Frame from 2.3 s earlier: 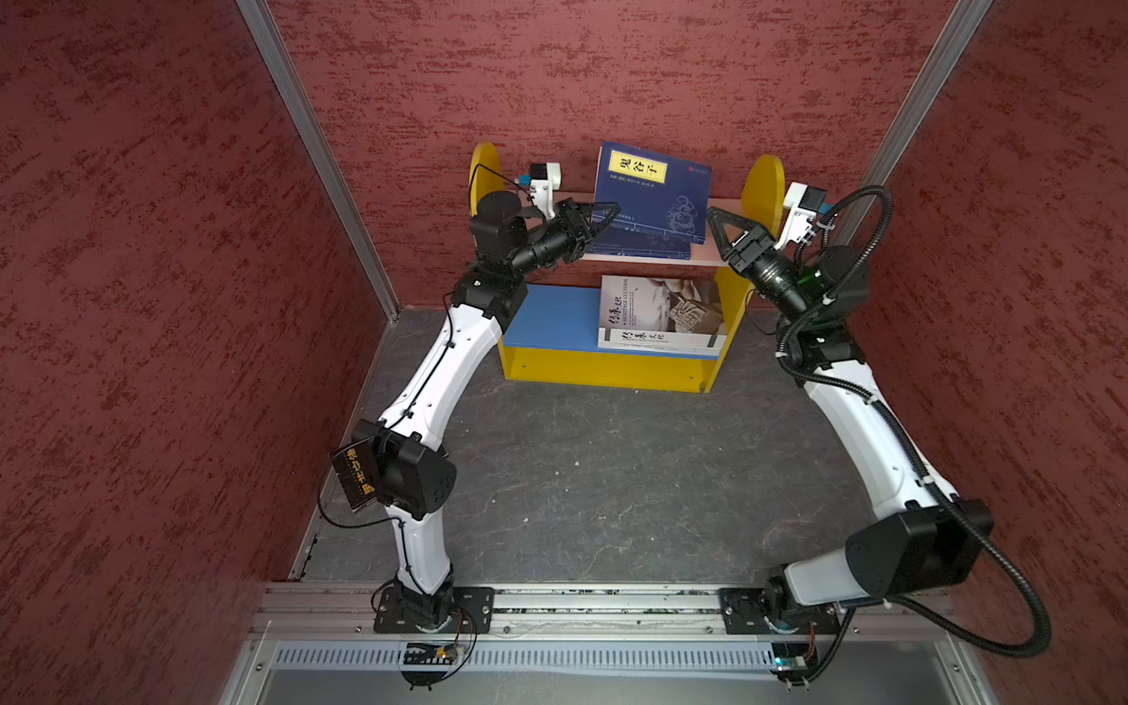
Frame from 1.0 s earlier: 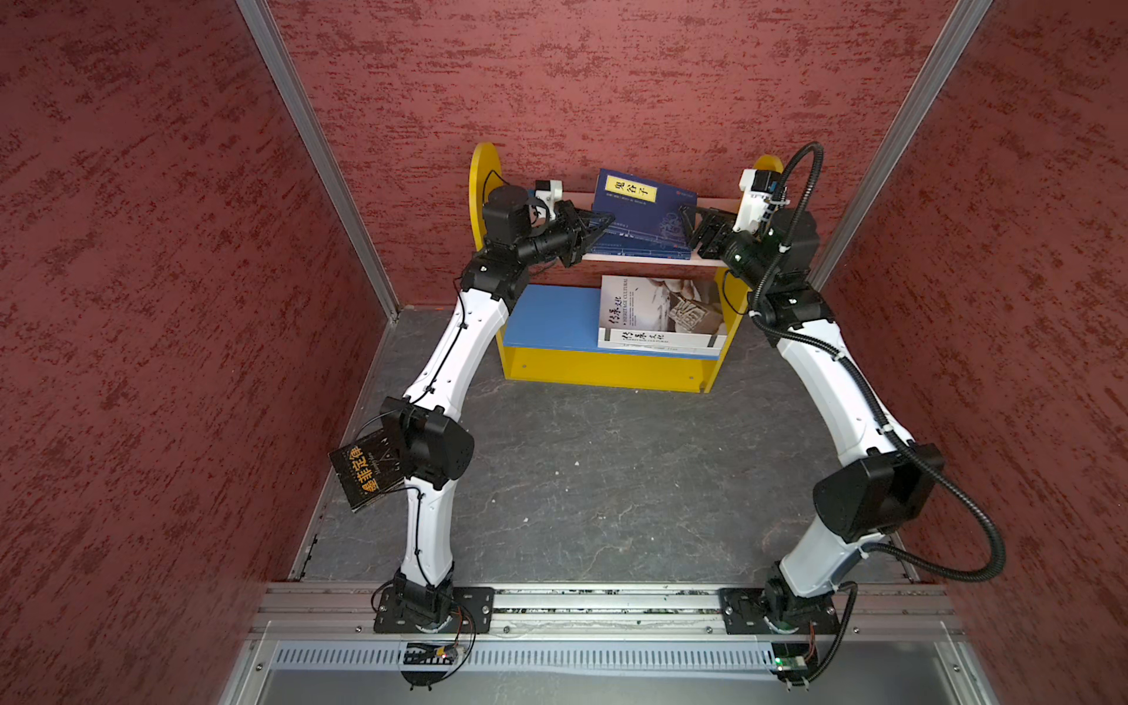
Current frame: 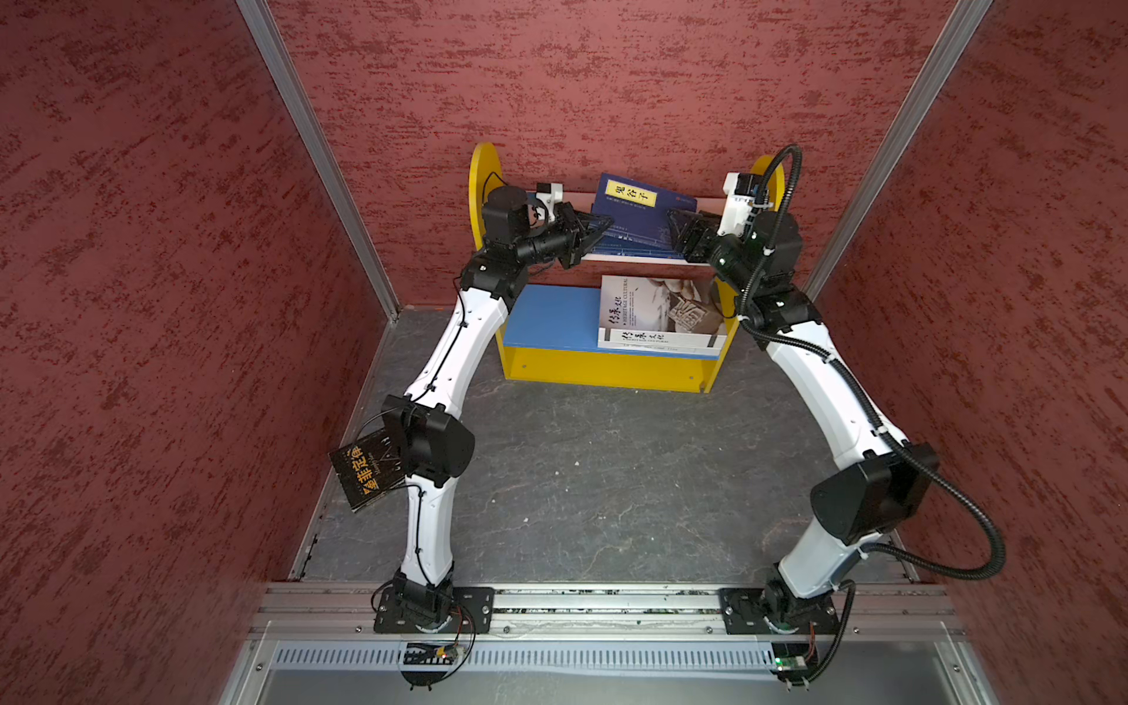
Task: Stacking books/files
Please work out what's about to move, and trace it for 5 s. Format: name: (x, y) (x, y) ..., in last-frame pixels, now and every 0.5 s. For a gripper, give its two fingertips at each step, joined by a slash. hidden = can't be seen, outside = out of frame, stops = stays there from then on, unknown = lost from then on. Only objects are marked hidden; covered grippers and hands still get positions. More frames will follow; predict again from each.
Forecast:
robot's left gripper: (610, 223)/(611, 220) (610, 223)/(611, 220) (606, 227)/(609, 218) (577, 232)/(588, 209) (580, 237)/(598, 218) (585, 247)/(616, 231) (574, 249)/(609, 235) (581, 245)/(614, 231) (583, 245)/(616, 231) stops
robot's right gripper: (673, 210)/(702, 213) (667, 216)/(696, 218) (667, 220)/(697, 220) (669, 222)/(700, 221) (666, 221)/(699, 222) (661, 225)/(699, 228) (661, 233)/(699, 235) (655, 237)/(688, 239) (655, 235)/(687, 239) stops

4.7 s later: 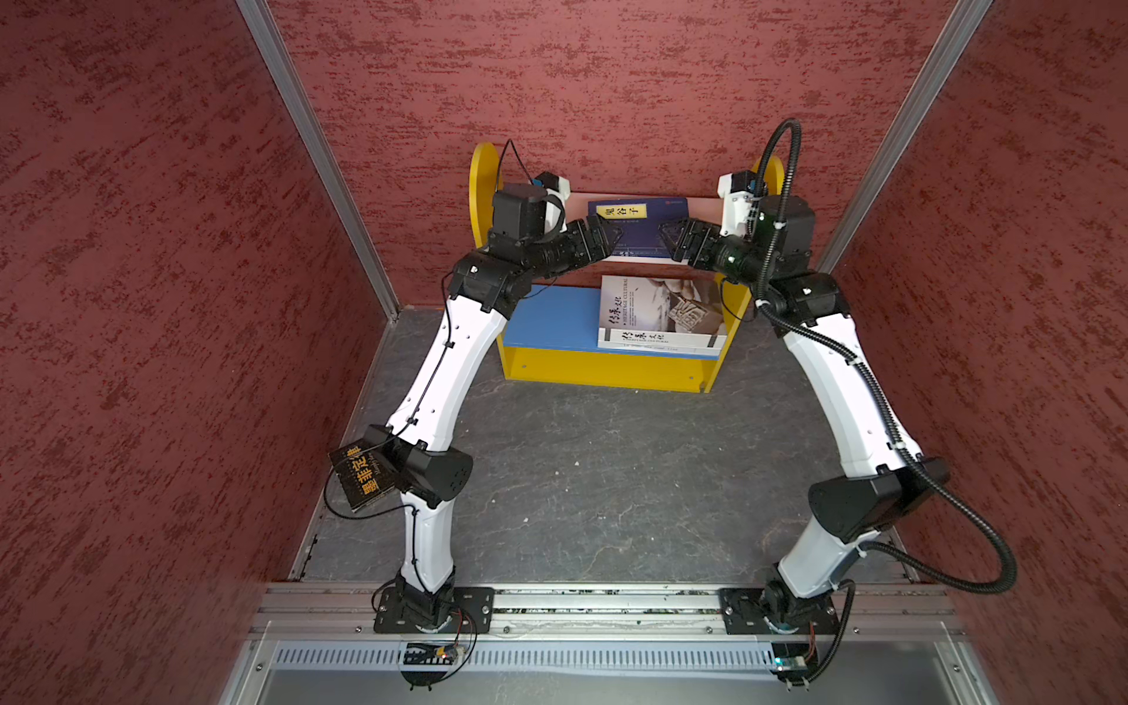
robot's left gripper: (588, 245)/(621, 231) (589, 243)/(622, 229) (586, 244)/(621, 236) (589, 246)/(622, 252) (591, 243)/(618, 251) (590, 242)/(617, 251) (583, 242)/(614, 251) (561, 240)/(590, 242) (524, 243)/(556, 241) (378, 400)/(400, 359) (359, 492)/(366, 444)
robot's right gripper: (662, 226)/(694, 234) (664, 228)/(697, 236) (669, 217)/(702, 225) (665, 234)/(697, 241) (662, 238)/(695, 245) (662, 239)/(694, 245) (660, 239)/(692, 246) (658, 240)/(691, 245) (668, 234)/(711, 237) (695, 256)/(740, 259) (711, 292)/(752, 299)

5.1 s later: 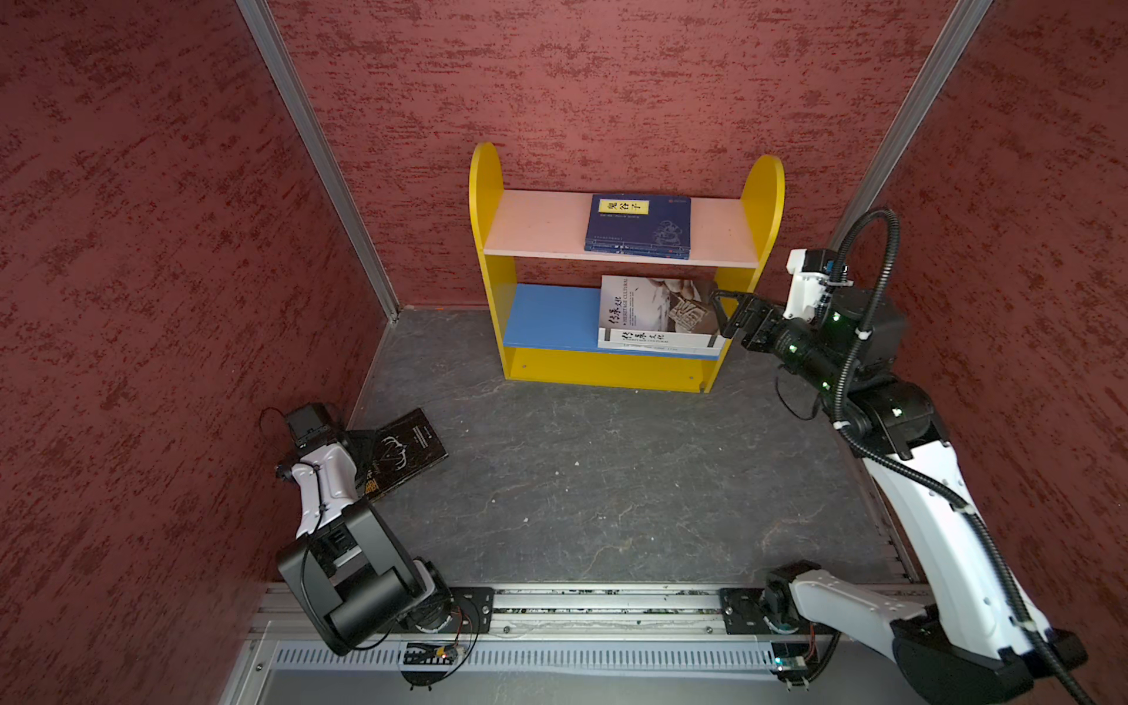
black book with yellow lettering: (388, 456) (388, 456) (388, 456) (411, 443) (442, 427) (470, 414) (473, 413) (474, 412) (483, 427) (493, 452) (493, 456)
robot's left gripper: (359, 497)/(365, 449) (353, 501)/(366, 455) (345, 488)/(367, 446) (347, 481)/(376, 444) (394, 446)/(426, 423) (435, 435)/(469, 423) (414, 388)/(449, 366) (445, 382)/(470, 355) (475, 389)/(497, 361) (499, 415)/(516, 382) (479, 411)/(506, 380)
robot's right gripper: (712, 294)/(753, 303) (706, 302)/(745, 313) (694, 304)/(733, 315) (689, 303)/(729, 314) (688, 305)/(728, 315) (676, 335)/(711, 347) (671, 334)/(704, 346) (681, 331)/(716, 345) (682, 330)/(718, 345) (661, 332)/(695, 346) (610, 374)/(643, 383)

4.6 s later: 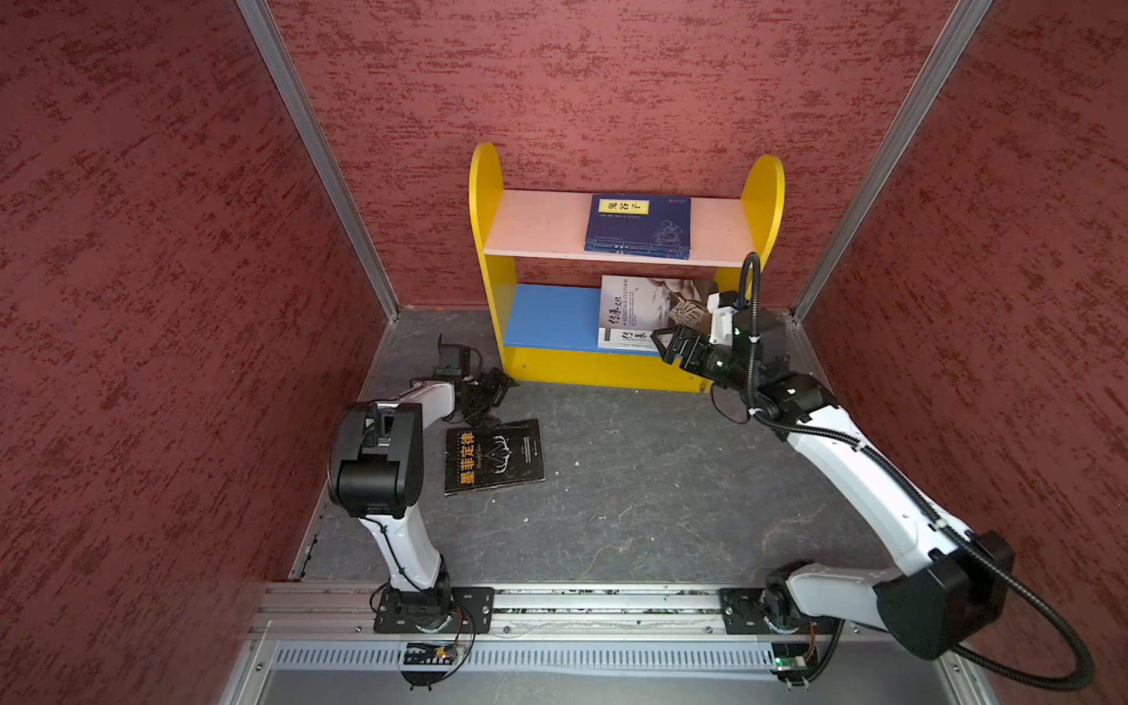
black book with yellow lettering: (493, 456) (493, 456) (493, 456) (532, 442) (551, 435) (559, 432) (566, 429) (573, 426) stops
robot's left gripper: (501, 419)/(518, 386) (462, 424)/(489, 391) (440, 478)/(465, 443) (482, 462)/(513, 437) (502, 449)/(535, 428) (515, 446)/(544, 430) (523, 442)/(552, 424) (517, 467)/(543, 441) (540, 452)/(553, 432) (558, 408)/(566, 394) (531, 450)/(545, 431)
robot's right gripper: (651, 336)/(684, 348) (598, 388)/(631, 396) (573, 428)/(603, 433) (577, 426)/(606, 430) (579, 430)/(606, 433) (587, 432)/(610, 434) (596, 427)/(614, 429) (591, 419)/(608, 420) (594, 427)/(601, 427) (582, 432)/(590, 432) (591, 423)/(607, 423)

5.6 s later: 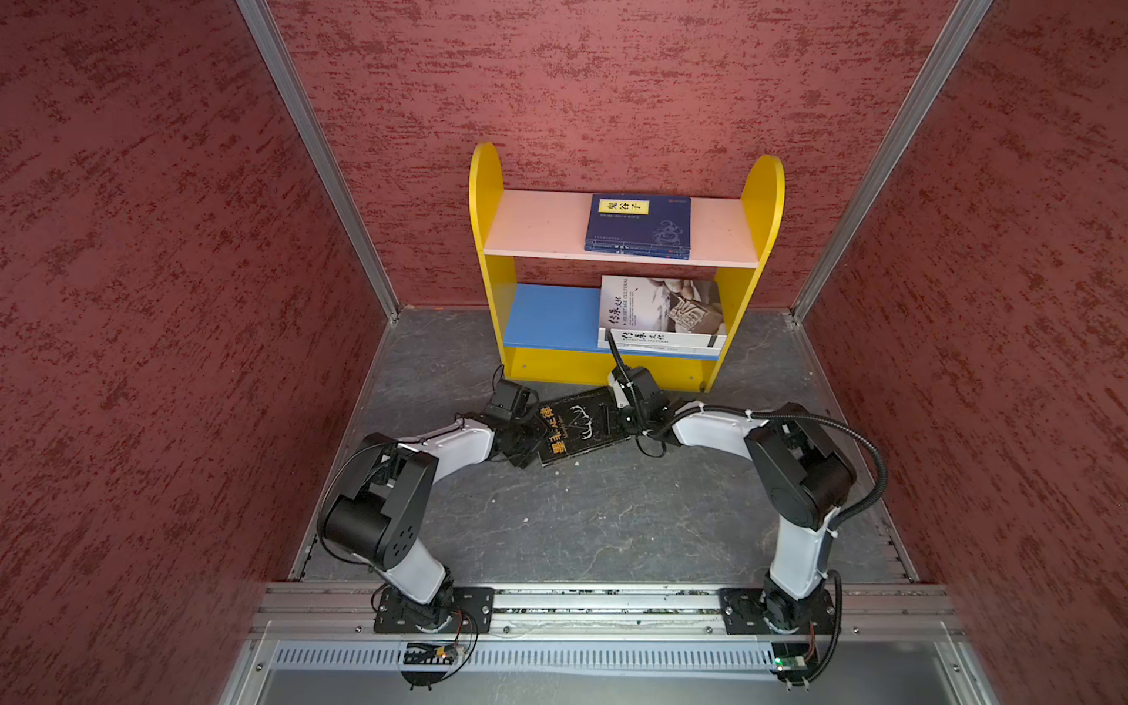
black book with yellow lettering: (580, 423) (589, 419) (598, 416) (606, 420) (610, 423) (607, 423) (604, 422) (603, 418) (601, 413) (600, 416) (595, 394)
robot's left gripper: (539, 454)/(556, 433) (560, 425)/(570, 411) (564, 428)/(571, 418) (571, 420)/(576, 412) (565, 430)/(575, 415) (553, 447)/(577, 420) (559, 445)/(583, 417) (571, 435)/(582, 412) (581, 418)/(588, 406) (577, 421)/(580, 416) (567, 388)/(569, 384)
robot's right gripper: (594, 422)/(611, 422) (584, 421)/(597, 419) (584, 422)/(597, 421) (588, 418)/(614, 416) (621, 411)/(659, 410) (625, 414)/(658, 419) (616, 412)/(639, 417) (619, 410)/(639, 414) (610, 412)/(631, 416) (617, 410)/(649, 418) (634, 400)/(653, 421)

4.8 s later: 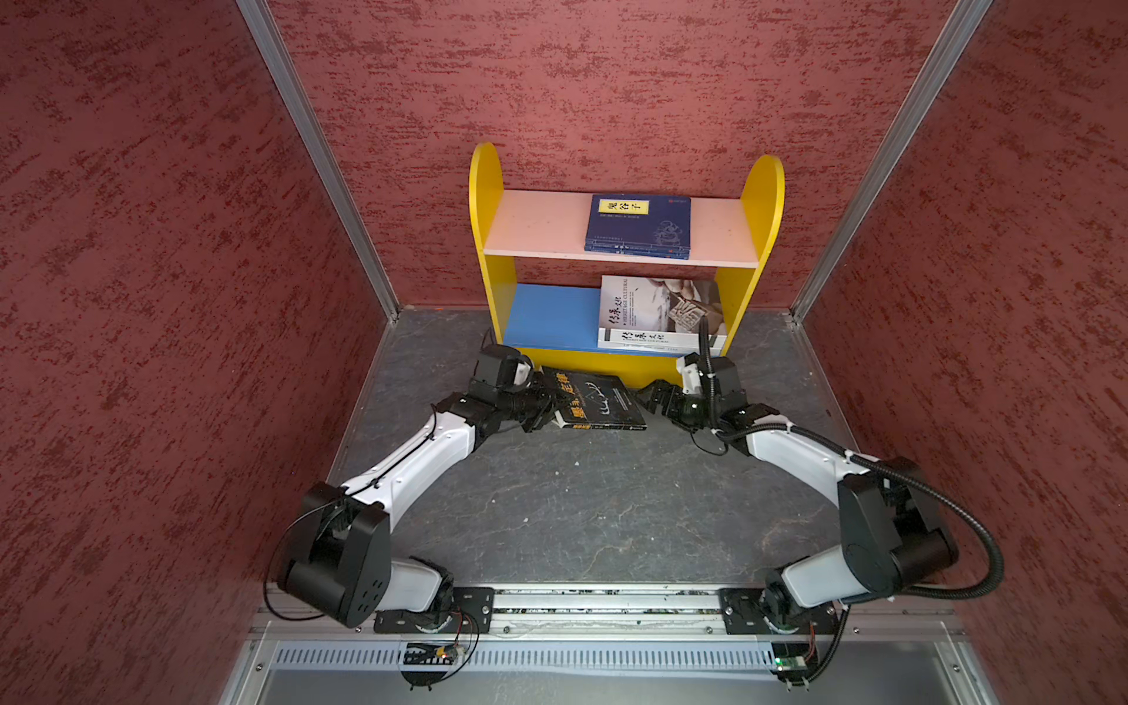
black book with yellow lettering: (596, 400) (594, 386) (601, 386) (605, 389) (605, 392) (607, 388) (609, 364) (610, 291) (610, 241) (616, 237) (618, 248)
robot's left gripper: (570, 402)/(573, 398) (569, 389)/(571, 385) (580, 385)/(583, 381) (579, 400)/(586, 384) (568, 409)/(577, 387) (534, 406)/(540, 383) (521, 409)/(528, 384) (518, 387)/(526, 363) (563, 350)/(573, 338) (580, 331)/(588, 328) (572, 300)/(577, 296)
robot's right gripper: (634, 396)/(661, 411) (640, 400)/(644, 428) (641, 393)/(638, 418) (641, 396)/(640, 402) (641, 395)/(640, 399) (646, 391)/(645, 396) (654, 353)/(654, 355) (659, 287)/(657, 288) (665, 239)/(662, 241) (675, 240)/(672, 242) (676, 251)/(673, 253)

